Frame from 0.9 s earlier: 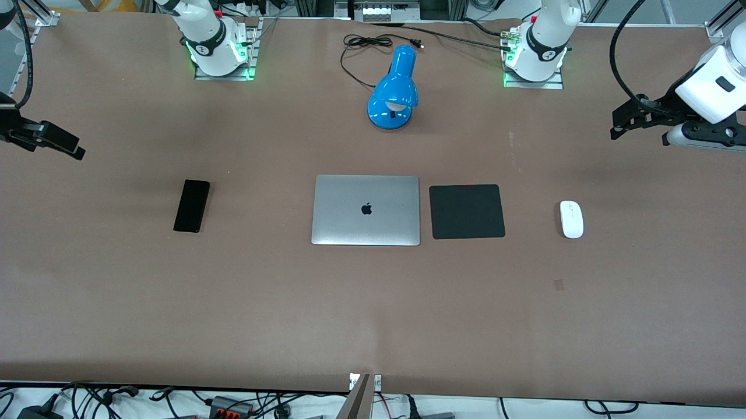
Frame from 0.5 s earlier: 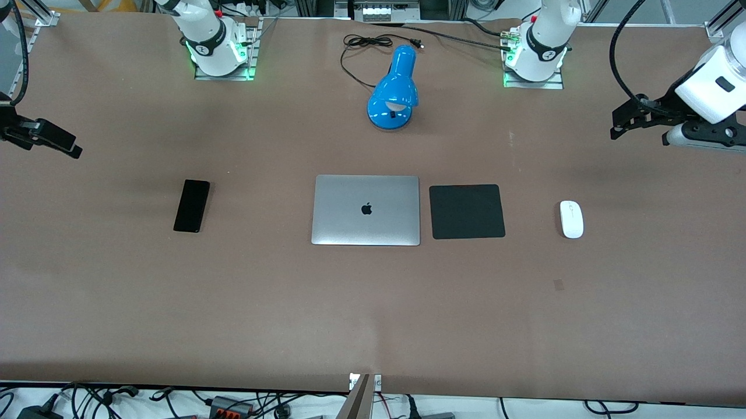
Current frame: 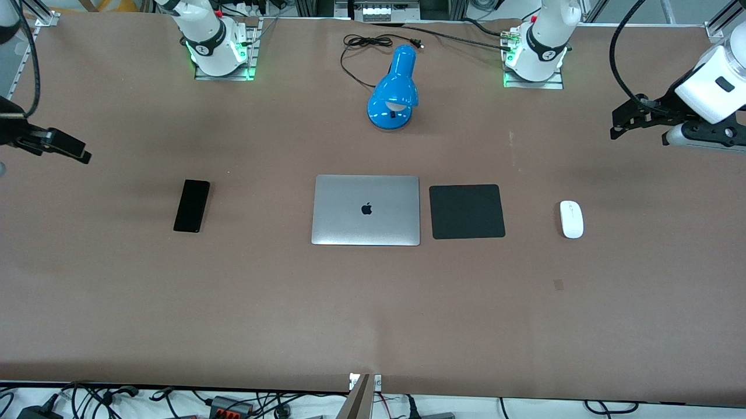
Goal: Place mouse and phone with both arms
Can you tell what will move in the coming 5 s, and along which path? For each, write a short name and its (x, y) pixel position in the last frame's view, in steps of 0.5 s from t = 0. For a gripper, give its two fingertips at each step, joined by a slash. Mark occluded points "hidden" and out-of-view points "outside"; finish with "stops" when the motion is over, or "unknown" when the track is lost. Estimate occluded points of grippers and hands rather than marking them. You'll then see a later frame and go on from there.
black phone: (192, 206) (192, 206) (192, 206) (192, 206) (192, 206) (193, 206) (196, 207) (206, 208) (252, 206) (273, 206) (279, 209)
white computer mouse: (571, 219) (571, 219) (571, 219) (571, 219) (571, 219) (571, 219) (573, 220) (569, 220) (539, 211) (487, 212) (469, 213)
robot's left gripper: (613, 136)/(660, 141) (603, 136)/(647, 141) (599, 191)/(636, 192) (575, 227)/(607, 227) (570, 226)/(600, 227) (563, 225)/(592, 227) (561, 224)/(582, 226) (563, 228)/(582, 230) (536, 219)/(557, 220) (468, 218)/(488, 217) (457, 220)/(475, 218)
robot's right gripper: (44, 152)/(87, 159) (98, 185)/(134, 191) (154, 203)/(185, 207) (168, 199)/(198, 203) (172, 197)/(201, 202) (178, 199)/(206, 204) (179, 201)/(206, 205) (194, 206)/(218, 209) (243, 204)/(268, 205) (262, 201)/(286, 203) (268, 206)/(292, 207)

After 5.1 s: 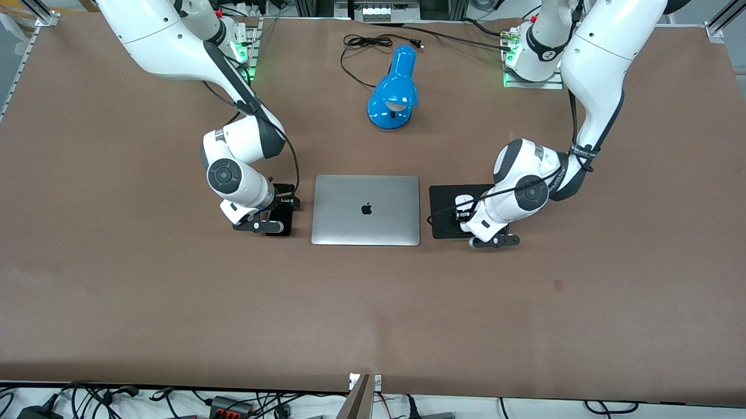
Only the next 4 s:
robot's left gripper: (457, 220)/(476, 219) (459, 218)/(489, 216) (503, 206)/(539, 202) (568, 188)/(609, 188) (620, 181)/(662, 181) (641, 156)/(687, 160) (629, 151)/(675, 157) (624, 141)/(670, 149) (621, 143)/(667, 150)
robot's right gripper: (268, 206)/(292, 207) (247, 217)/(278, 220) (145, 195)/(181, 205) (98, 180)/(137, 192) (62, 168)/(102, 181) (60, 155)/(104, 165) (63, 158)/(106, 165) stops

